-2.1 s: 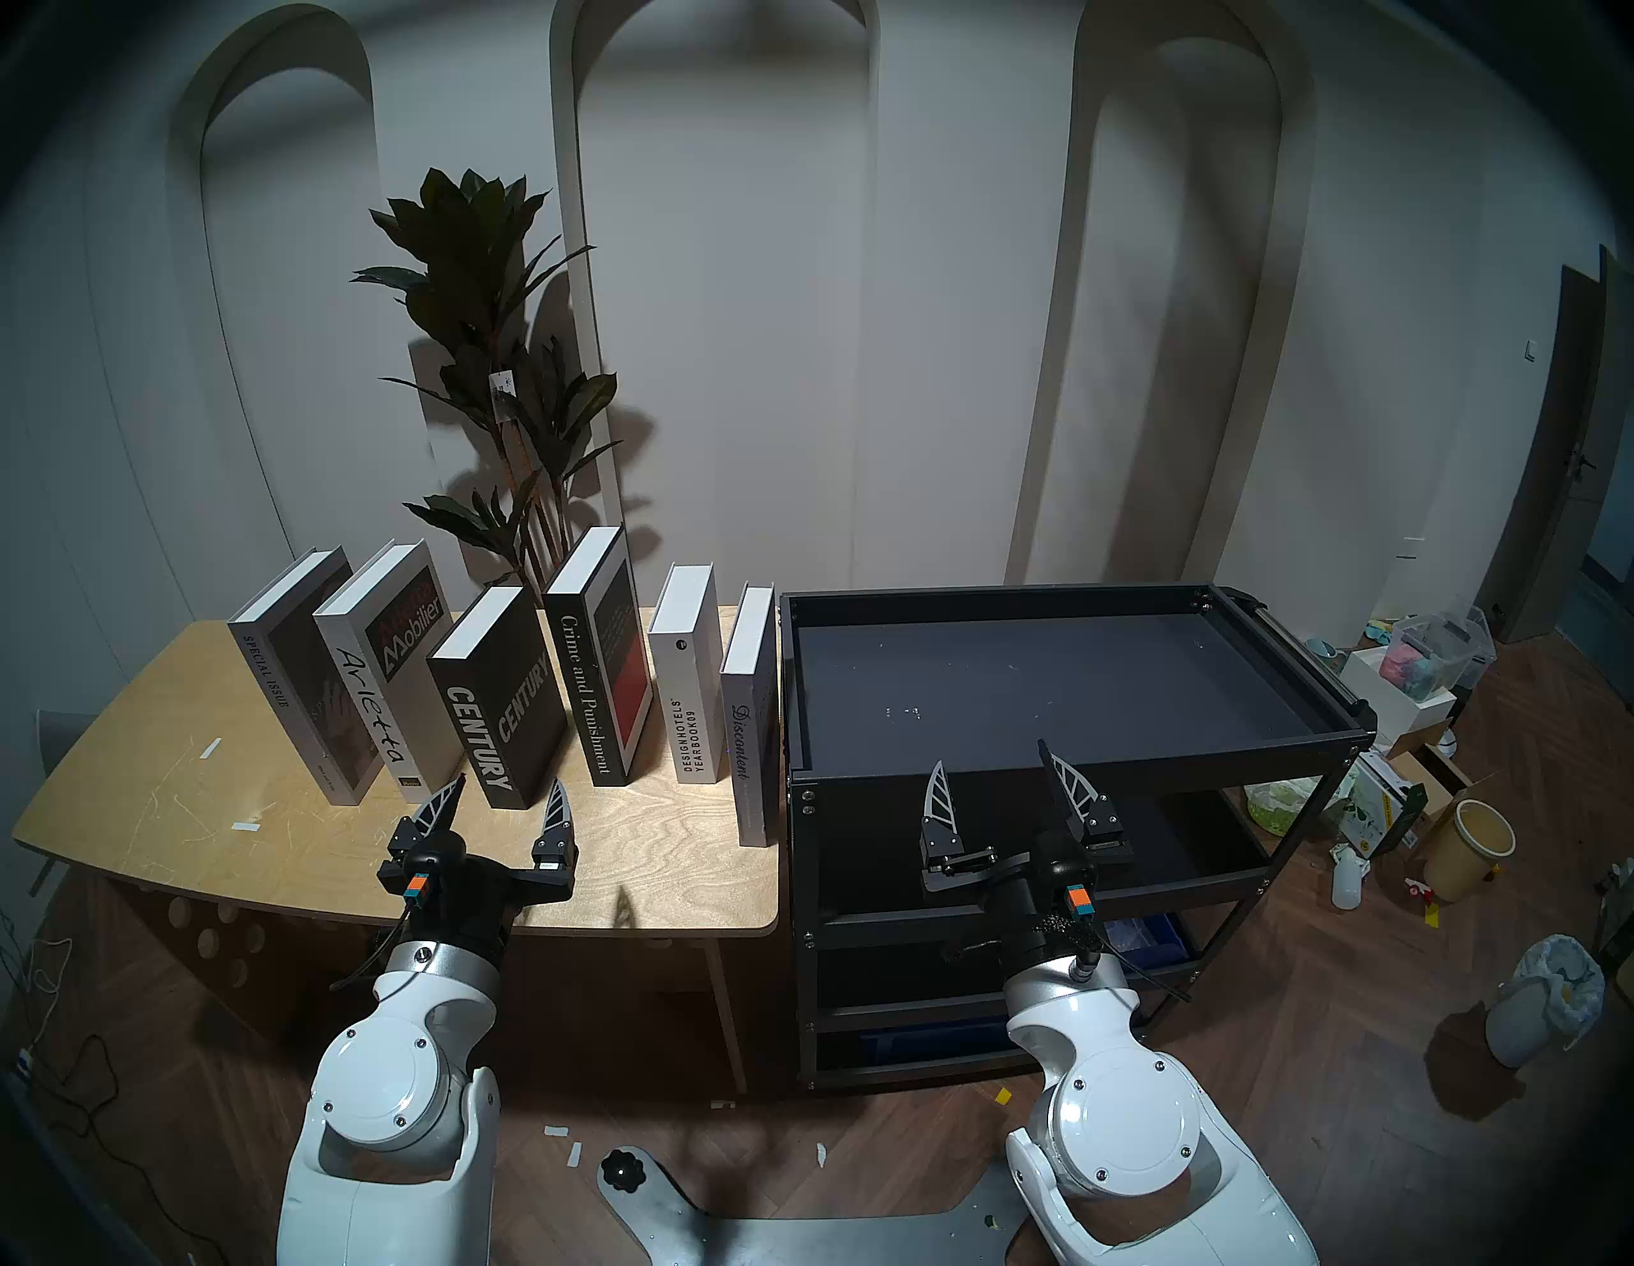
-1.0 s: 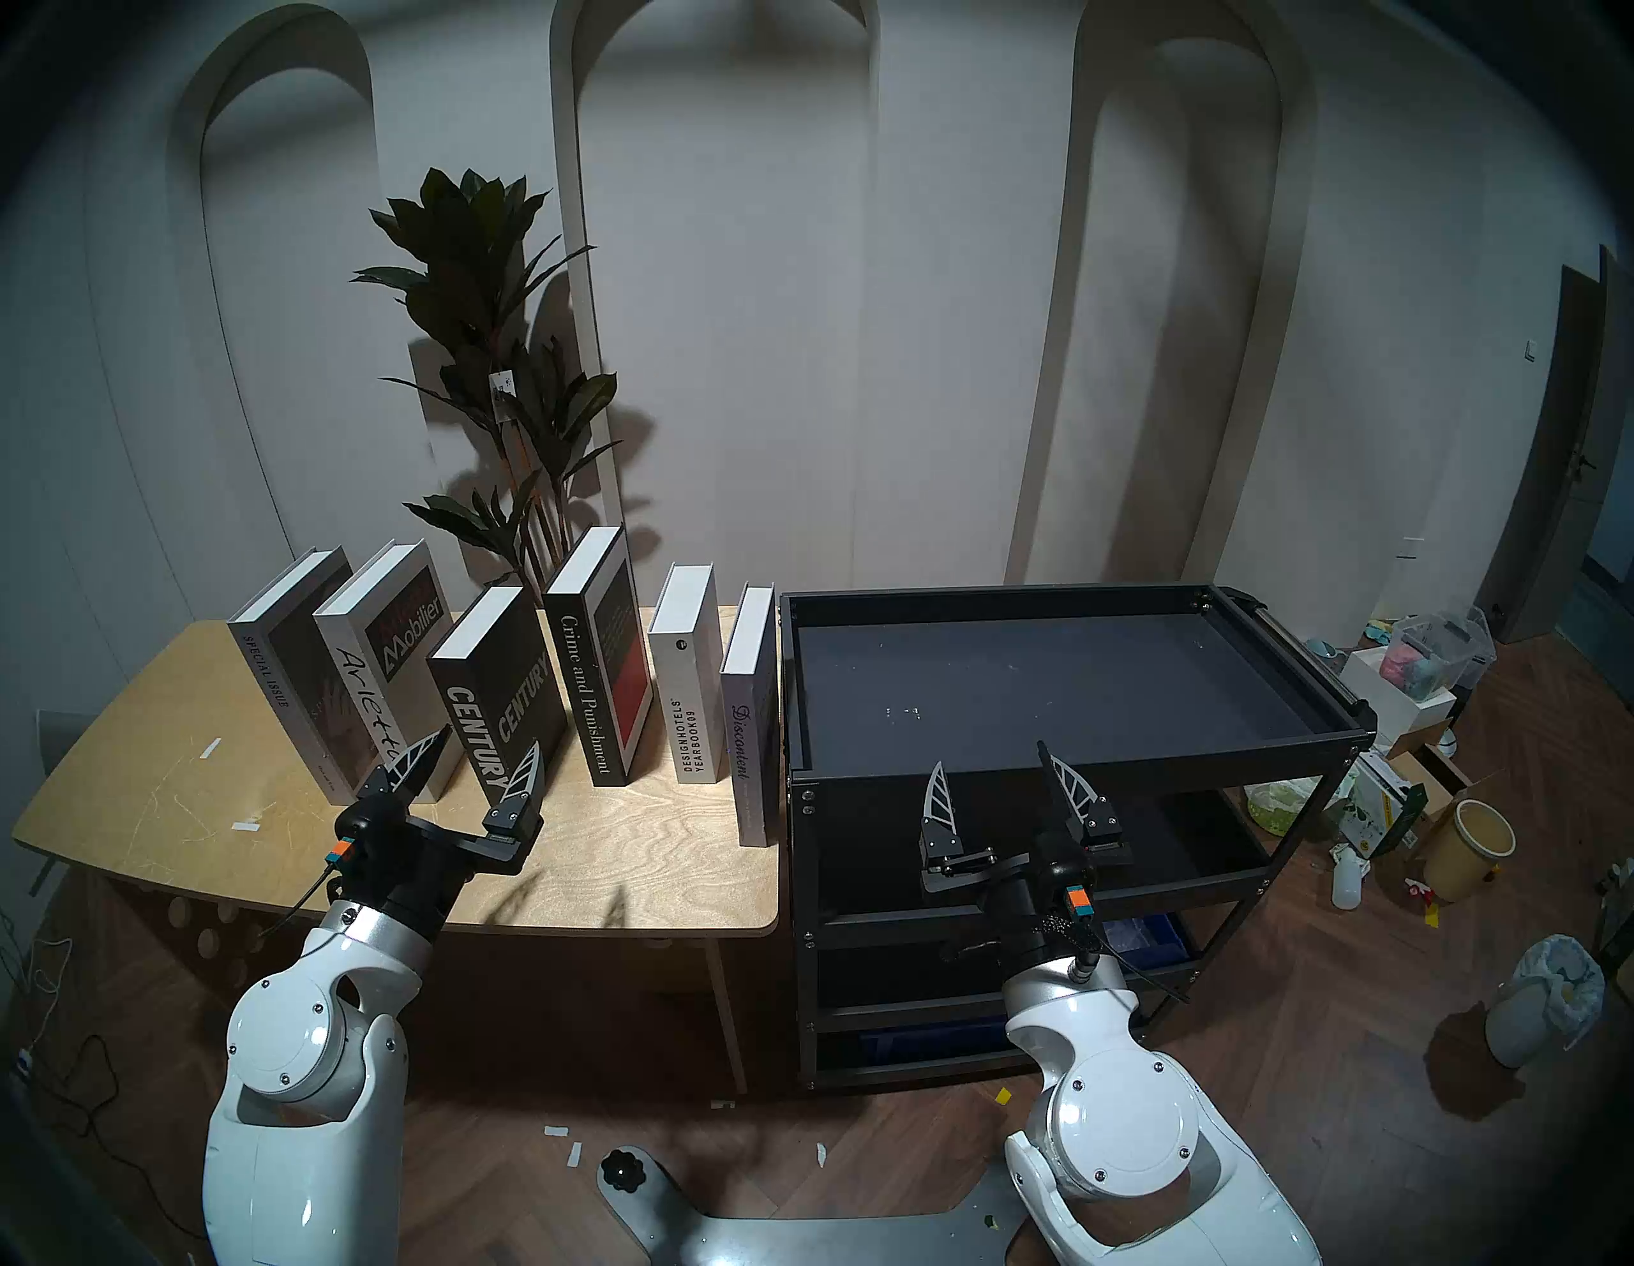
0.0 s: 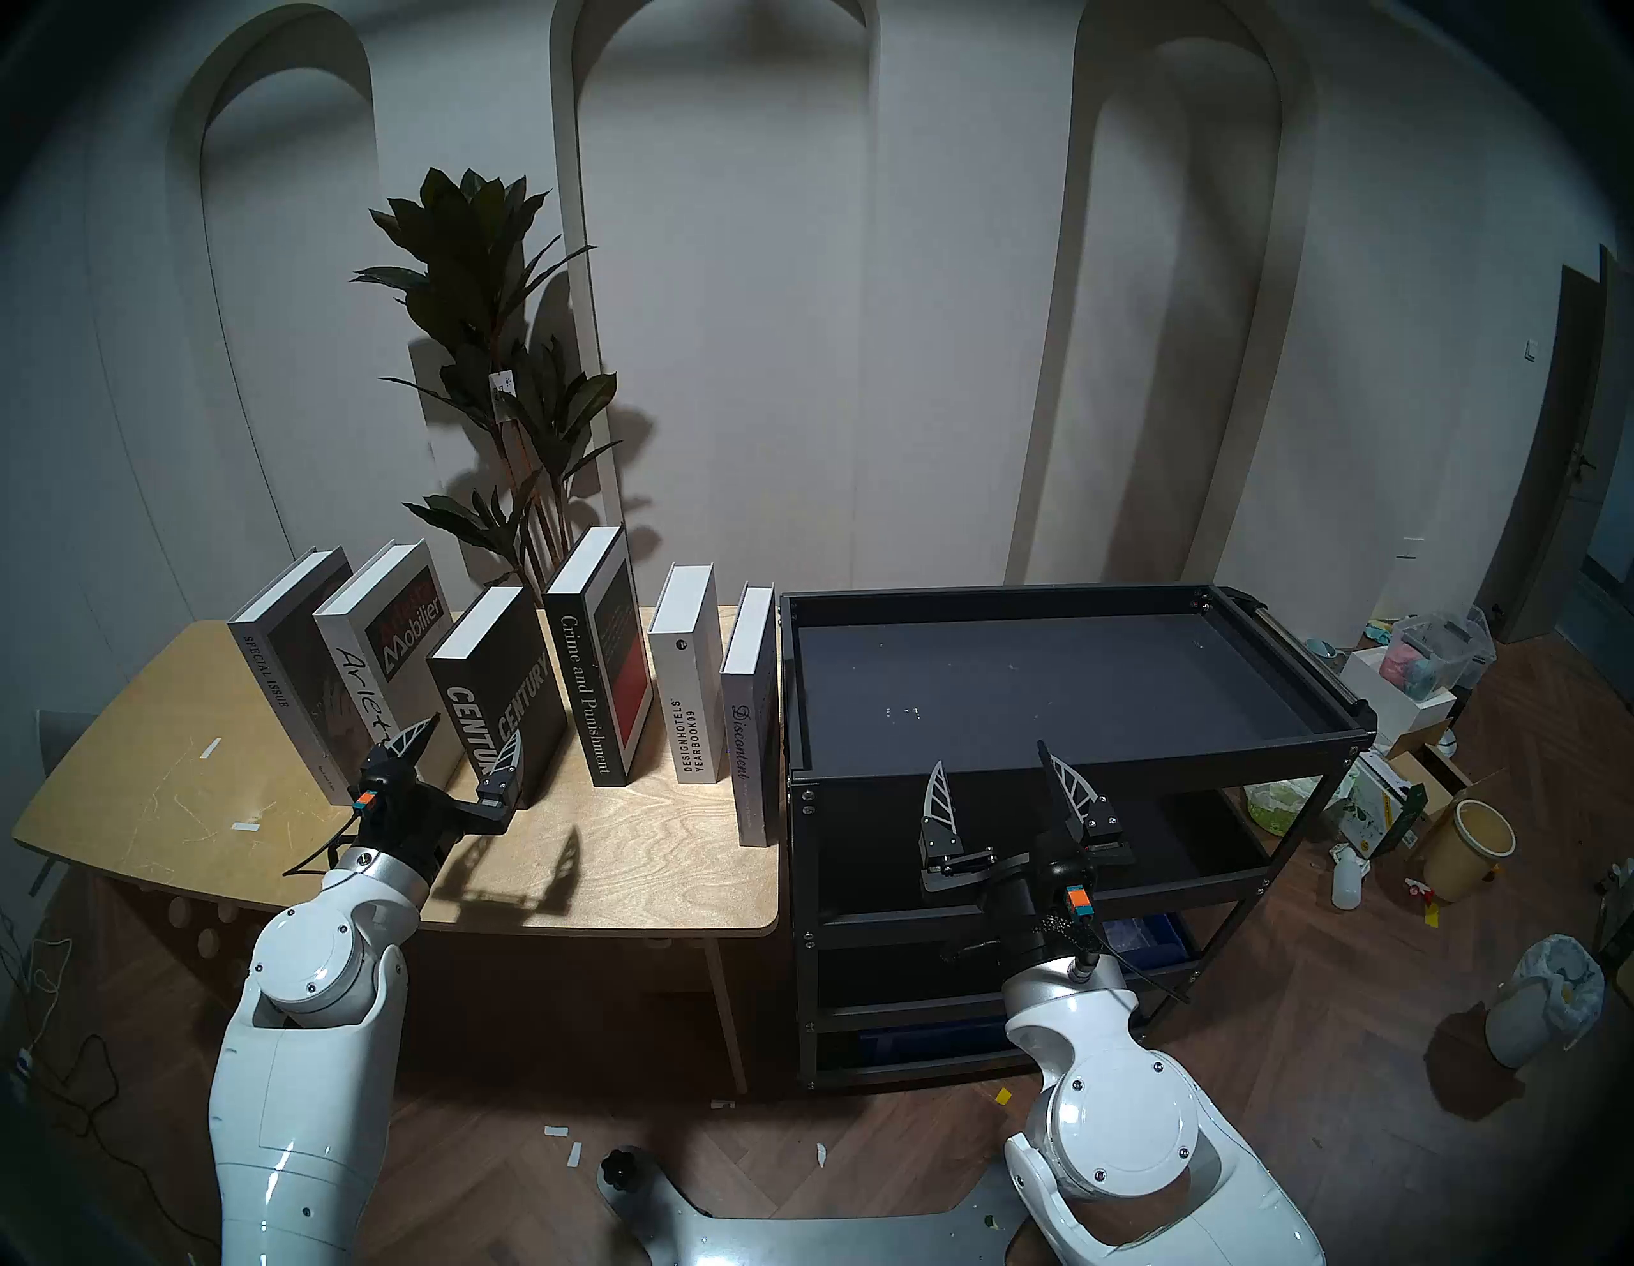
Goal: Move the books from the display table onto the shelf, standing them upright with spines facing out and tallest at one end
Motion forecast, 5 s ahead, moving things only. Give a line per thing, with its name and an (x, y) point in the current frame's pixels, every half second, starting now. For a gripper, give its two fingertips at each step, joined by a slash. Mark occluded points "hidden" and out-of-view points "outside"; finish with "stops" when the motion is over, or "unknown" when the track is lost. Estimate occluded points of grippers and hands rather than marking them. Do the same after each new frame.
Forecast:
black CENTURY book: (500, 697) (500, 697) (500, 697) (500, 697) (500, 697) (500, 697) (500, 697) (522, 696) (501, 673) (485, 564) (500, 460)
robot's left gripper: (433, 723)/(508, 735) (414, 691)/(489, 702) (407, 672)/(483, 686) (399, 682)/(473, 692) (418, 667)/(490, 677) (442, 677)/(508, 684) (442, 652)/(507, 658) (496, 667)/(529, 670) (468, 648)/(503, 651) (452, 531)/(493, 539) (448, 435)/(497, 454)

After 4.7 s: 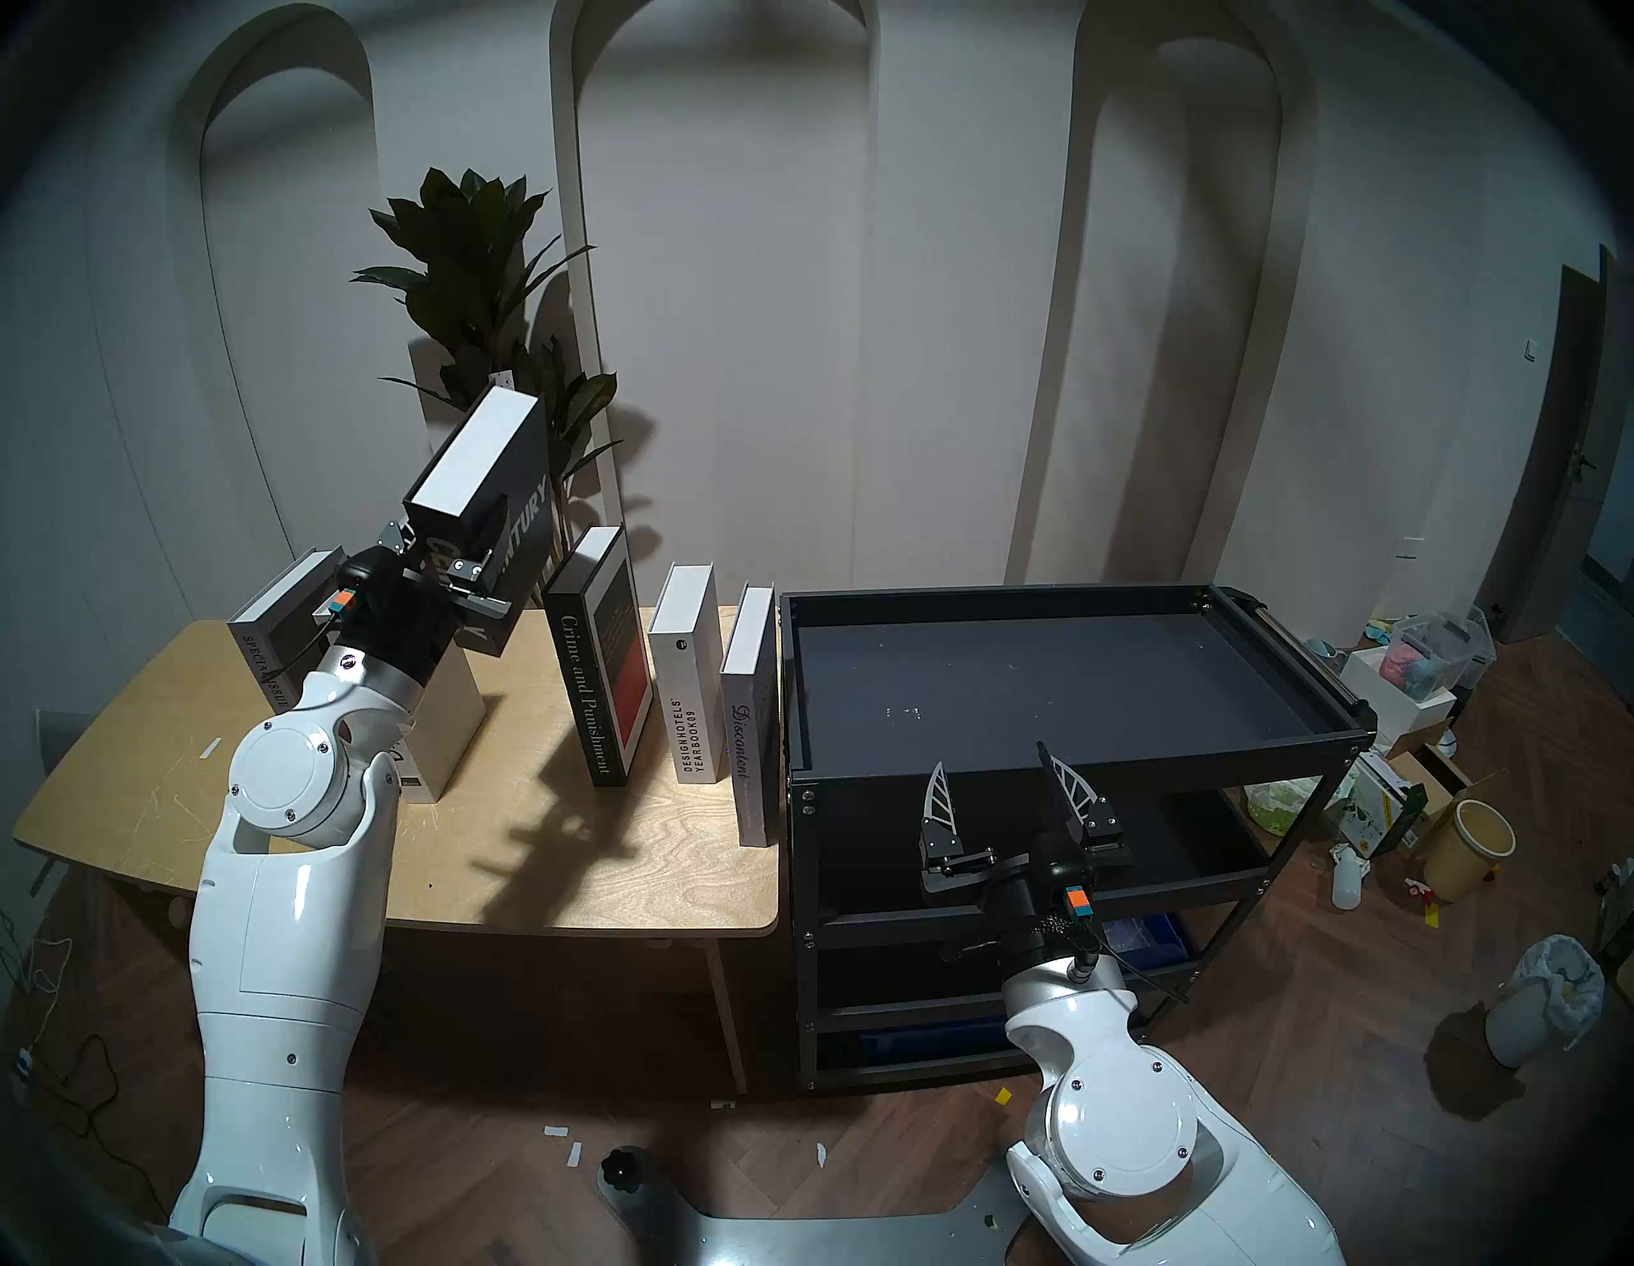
black CENTURY book: (485, 518) (511, 421) (638, 248) (799, 291) (881, 403) (855, 490) (861, 510) (866, 532) (876, 535) (889, 512) (904, 480)
robot's left gripper: (449, 491)/(493, 503) (470, 399)/(522, 424) (599, 225)/(668, 260) (755, 258)/(822, 275) (846, 350)/(905, 351) (826, 431)/(879, 424) (833, 450)/(883, 438) (857, 464)/(907, 446) (850, 486)/(899, 465) (886, 484)/(941, 467) (889, 467)/(946, 457)
robot's right gripper: (1028, 753)/(934, 766) (1028, 753)/(934, 766) (1027, 755)/(934, 767) (1027, 754)/(934, 767) (1029, 753)/(936, 765) (1059, 677)/(962, 684) (997, 626)/(897, 630) (938, 615)/(842, 621) (928, 598)/(835, 603) (913, 590)/(828, 585) (859, 566)/(776, 566)

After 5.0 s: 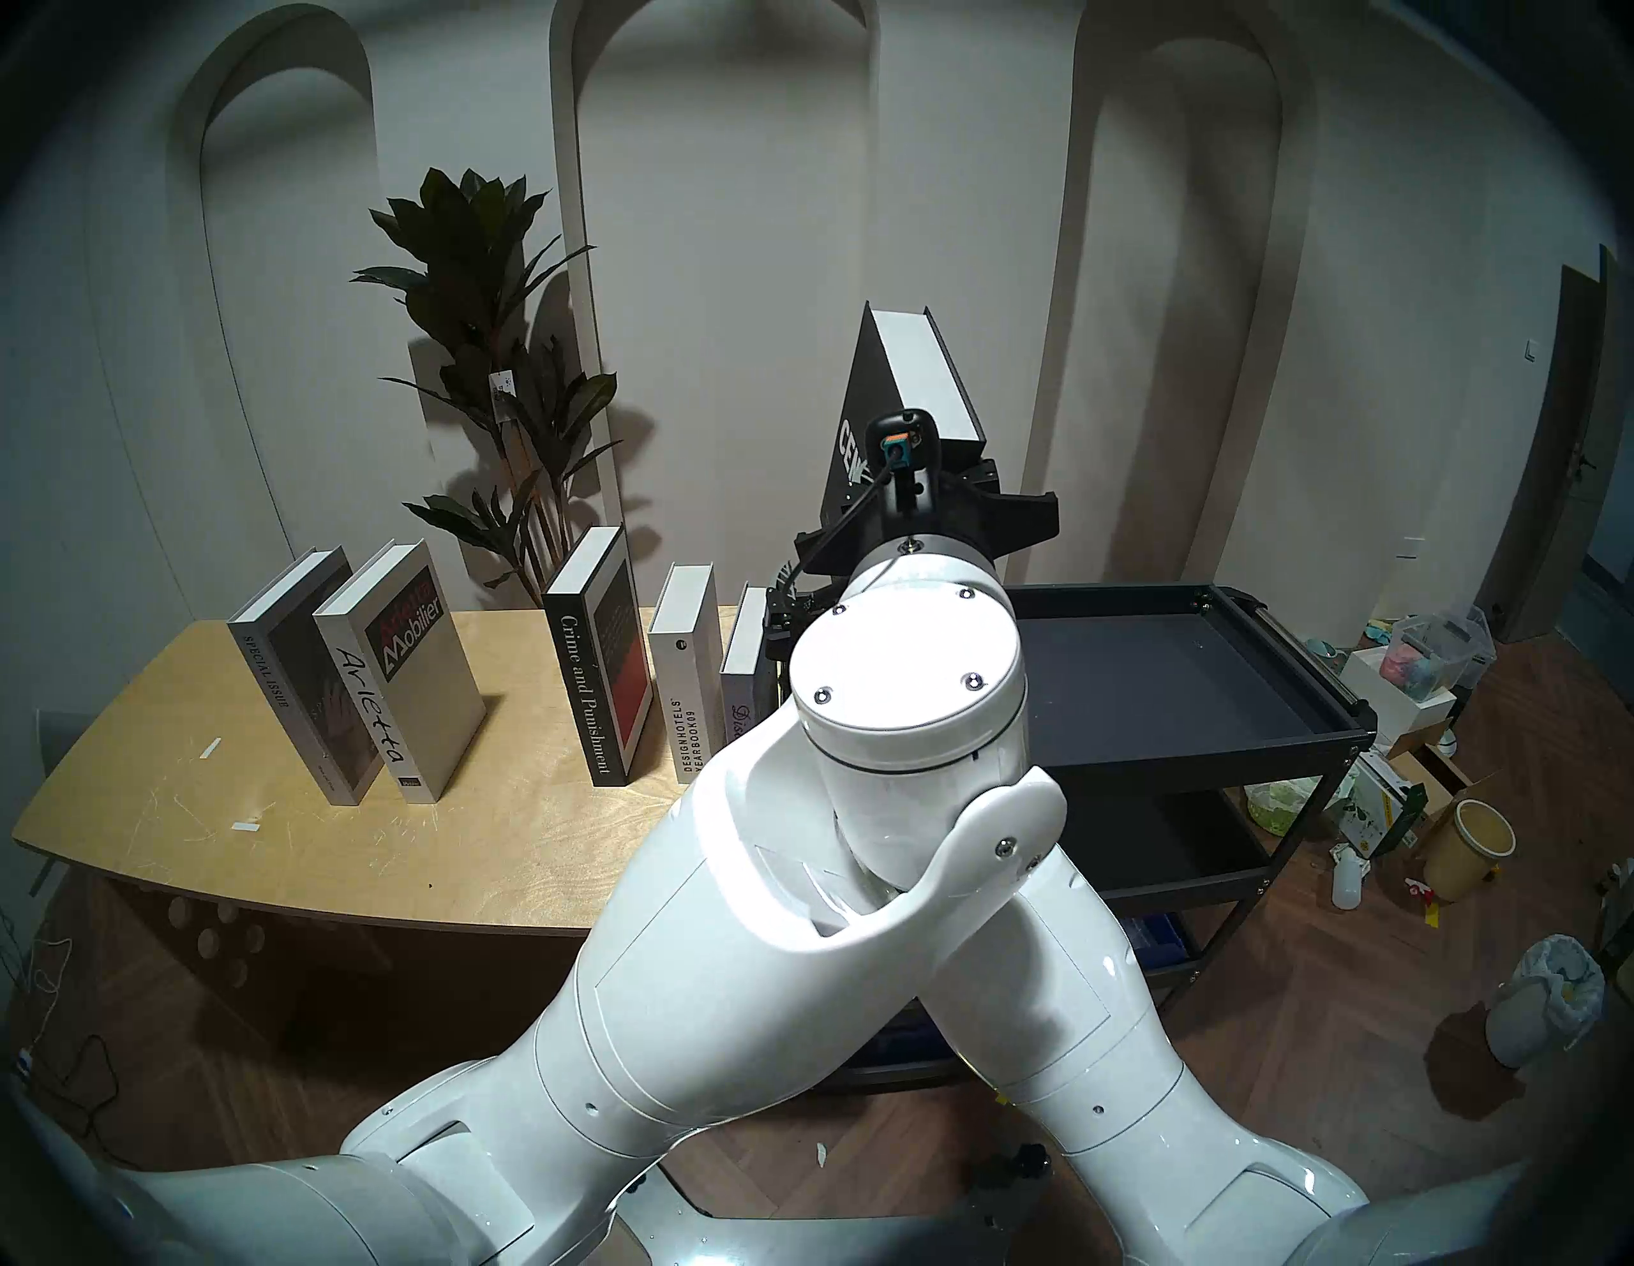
black CENTURY book: (904, 480) (876, 480) (894, 464) (891, 459) (878, 448) (869, 441) (872, 445) (871, 434) (889, 424) (907, 421) (916, 421)
robot's left gripper: (889, 467)/(946, 457) (863, 445)/(915, 436) (868, 397)/(920, 386) (859, 387)/(909, 375) (866, 372)/(915, 359) (831, 364)/(875, 345) (840, 386)/(884, 367) (845, 383)/(890, 364) (851, 393)/(949, 355) (942, 254)/(1060, 197) (829, 30)/outside
robot's right gripper: (859, 566)/(776, 566) (830, 574)/(751, 585) (853, 562)/(772, 576) (866, 561)/(782, 577) (877, 549)/(793, 563) (918, 519)/(831, 515) (890, 528)/(804, 525) (883, 512)/(799, 516) (866, 511)/(823, 513) (880, 490)/(837, 492) (907, 495)/(867, 500)

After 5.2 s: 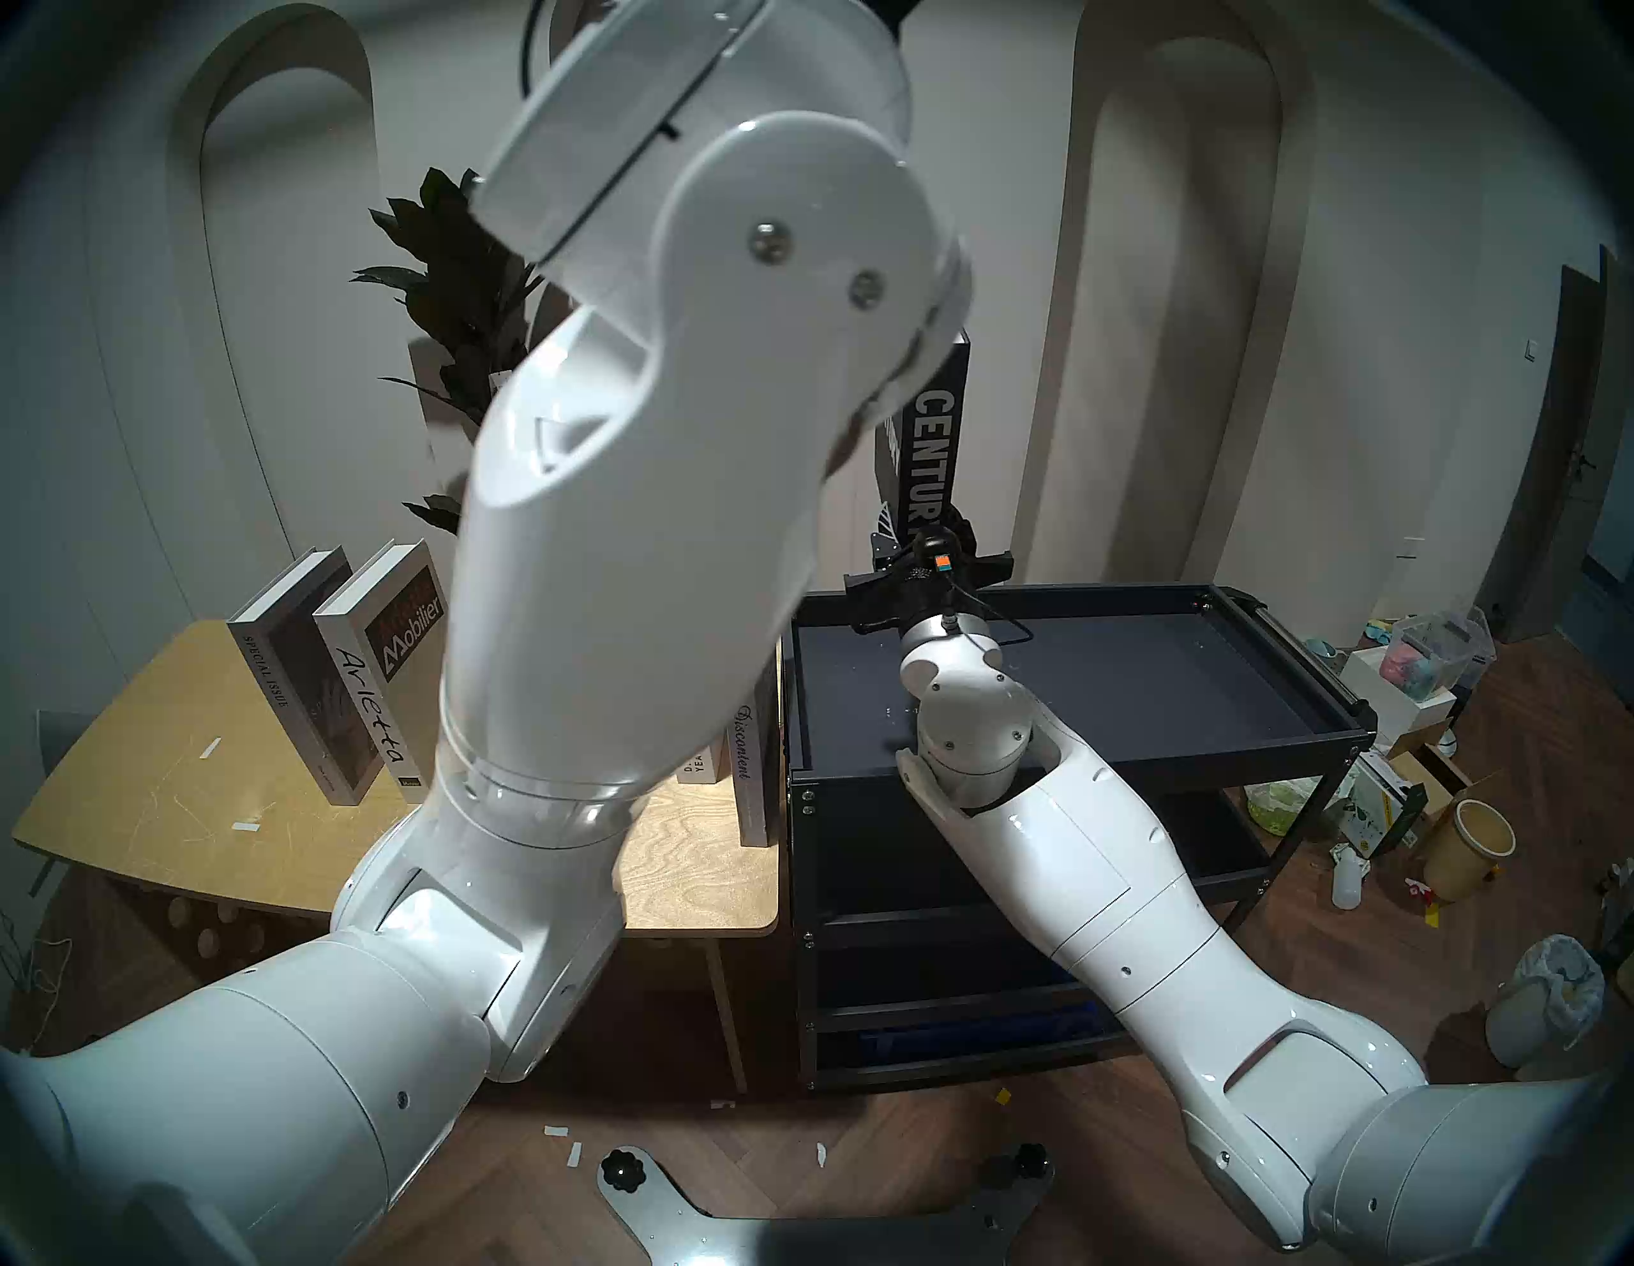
black CENTURY book: (919, 421) (1025, 404) (1114, 405) (1131, 441) (1144, 477) (1180, 485) (1213, 567) (1226, 581) (1238, 596) (1249, 608) (1253, 612)
robot's left gripper: (729, 27)/outside (532, 187)/(641, 106) (421, 333)/(541, 292) (397, 426)/(517, 410) (407, 550)/(513, 547) (383, 559)/(488, 553) (369, 556)/(473, 550) (371, 562)/(472, 558) (375, 565)/(474, 565) (396, 560)/(496, 567) (402, 543)/(504, 555)
robot's right gripper: (919, 497)/(880, 503) (1022, 473)/(984, 476) (1099, 474)/(1062, 476) (1120, 518)/(1085, 522) (1138, 545)/(1106, 550) (1183, 556)/(1152, 563) (1220, 630)/(1192, 636) (1250, 643)/(1222, 650) (1255, 646)/(1228, 654) (1257, 657)/(1230, 664) (1253, 665)/(1228, 671)

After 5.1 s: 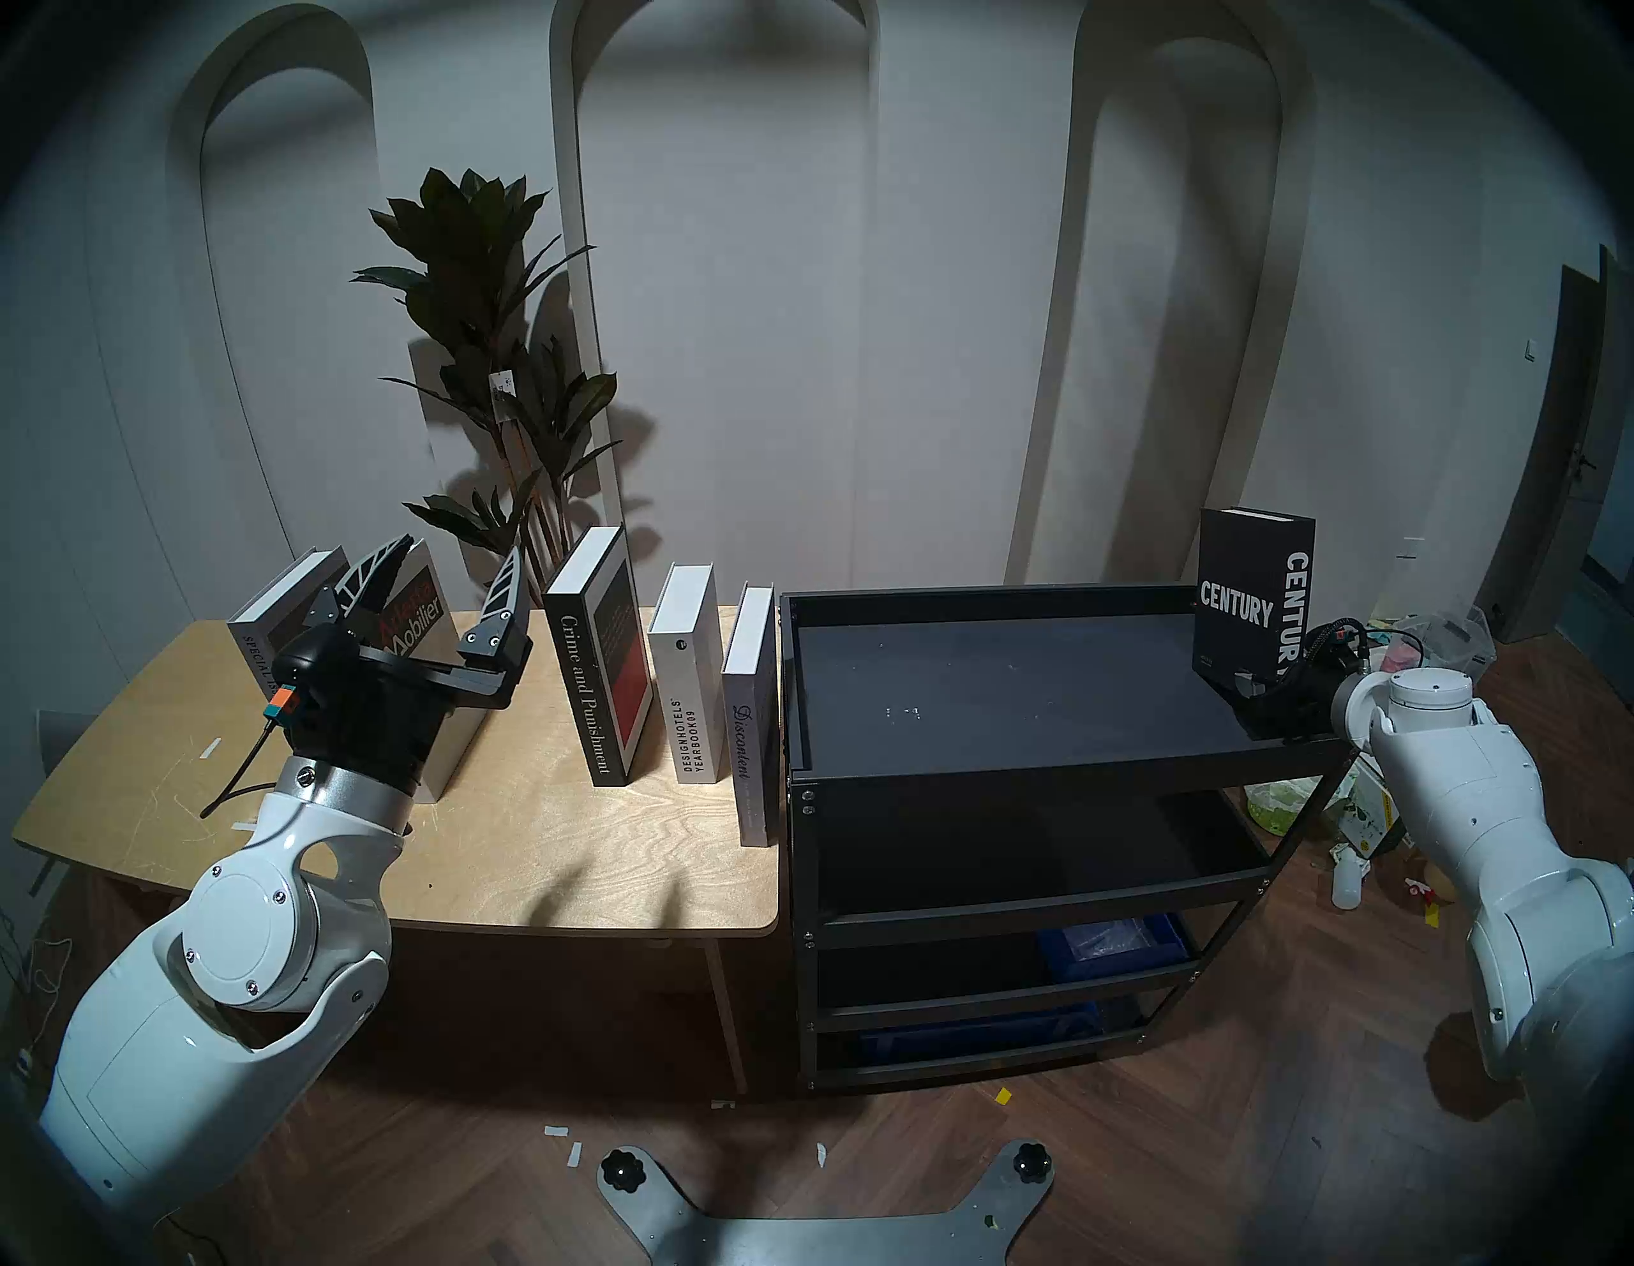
robot's left gripper: (404, 541)/(506, 553) (414, 534)/(517, 550) (438, 535)/(539, 554) (470, 540)/(569, 560) (469, 524)/(568, 543) (459, 517)/(559, 534) (485, 541)/(583, 559) (501, 552)/(600, 571) (536, 587)/(633, 616) (541, 600)/(641, 637) (495, 647)/(593, 664)
robot's right gripper: (1253, 668)/(1227, 674) (1258, 676)/(1232, 681) (1268, 676)/(1239, 682) (1286, 669)/(1232, 682) (1293, 596)/(1237, 612) (1347, 466)/(1286, 481) (1213, 410)/(1155, 430) (1076, 410)/(1025, 438) (1058, 443)/(1003, 465) (1100, 465)/(1036, 472) (1126, 488)/(1054, 487)

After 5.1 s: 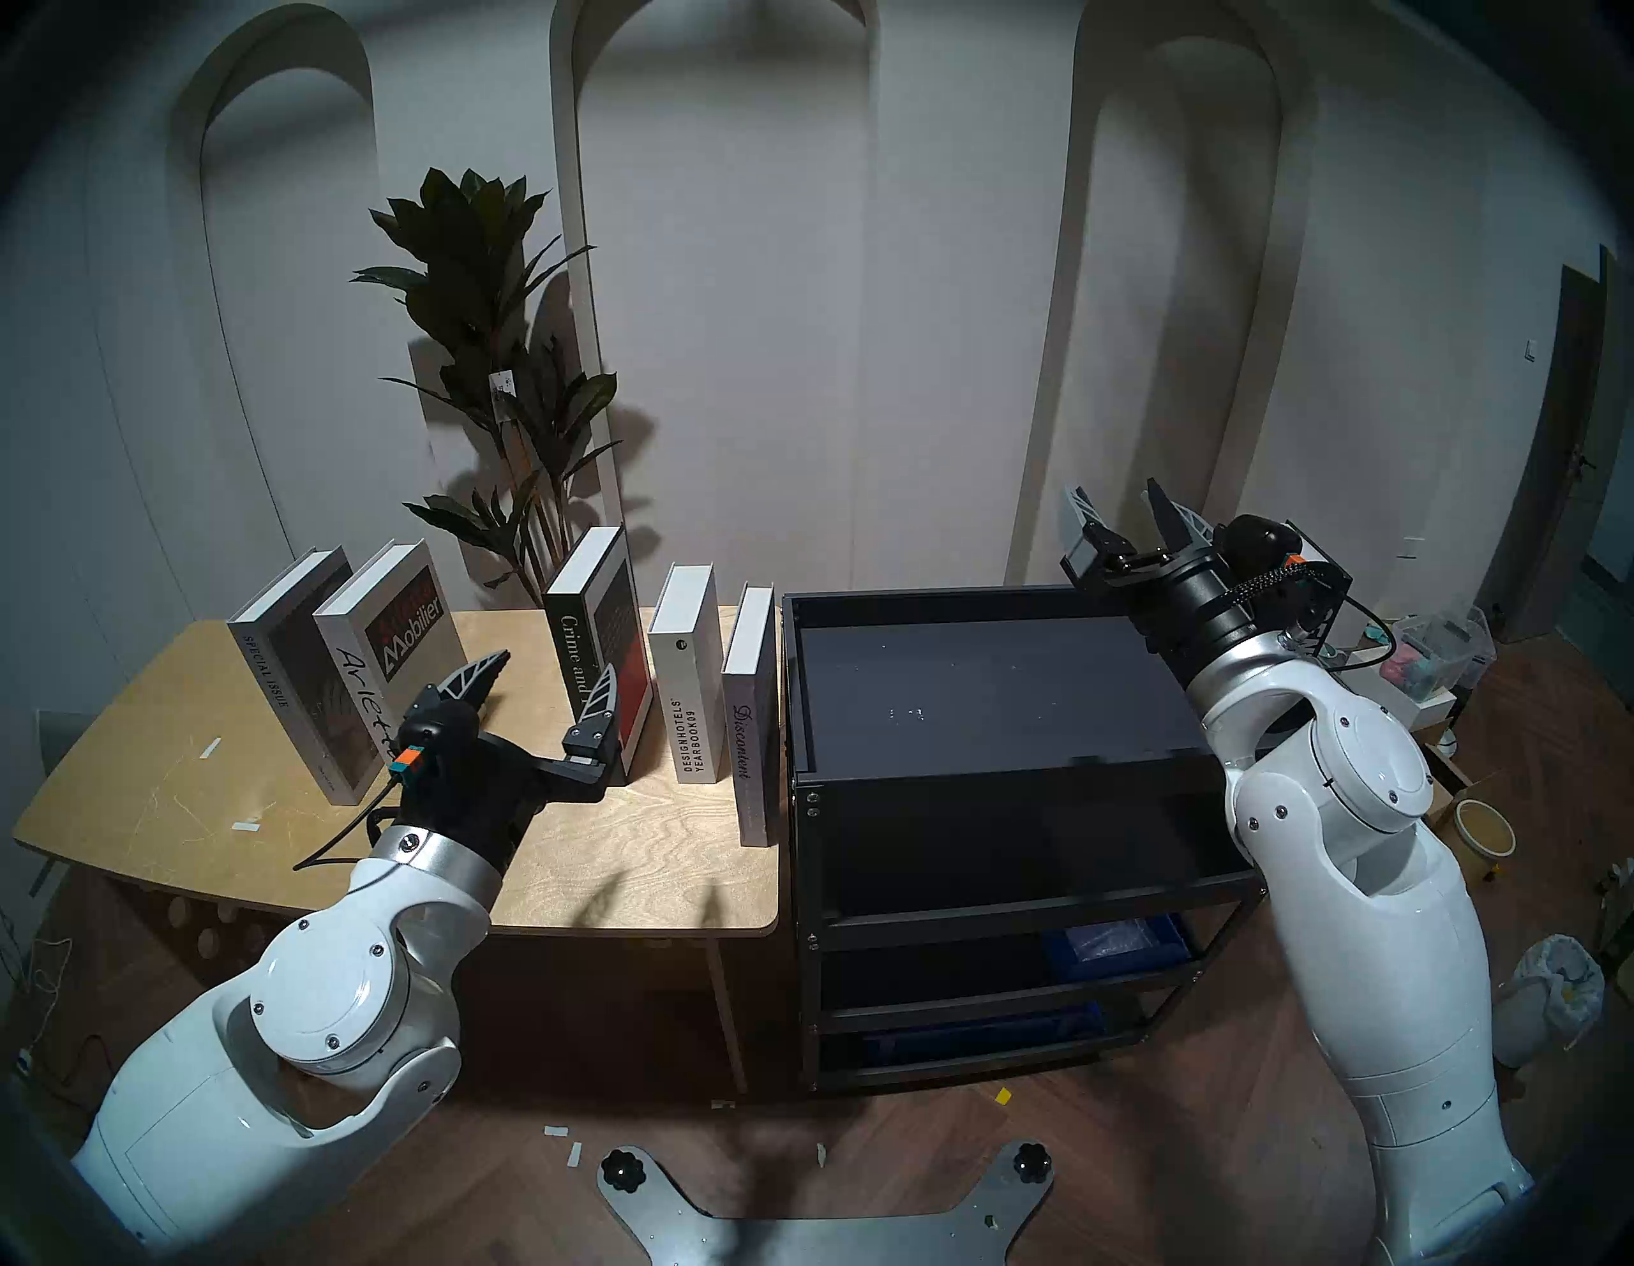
robot's left gripper: (510, 657)/(606, 670) (566, 629)/(662, 645) (550, 595)/(649, 612) (405, 583)/(506, 587) (329, 604)/(431, 602) (283, 633)/(385, 628) (243, 654)/(345, 654) (223, 675)/(317, 684) (219, 697)/(306, 711) (216, 708)/(300, 723) (193, 716)/(275, 732)
robot's right gripper: (1129, 495)/(1055, 492) (1089, 556)/(1016, 556) (1063, 553)/(989, 556) (976, 517)/(888, 526) (874, 518)/(781, 523) (786, 523)/(689, 529) (759, 517)/(660, 519) (747, 518)/(645, 515) (733, 523)/(628, 518) (712, 572)/(614, 570) (679, 599)/(583, 601)

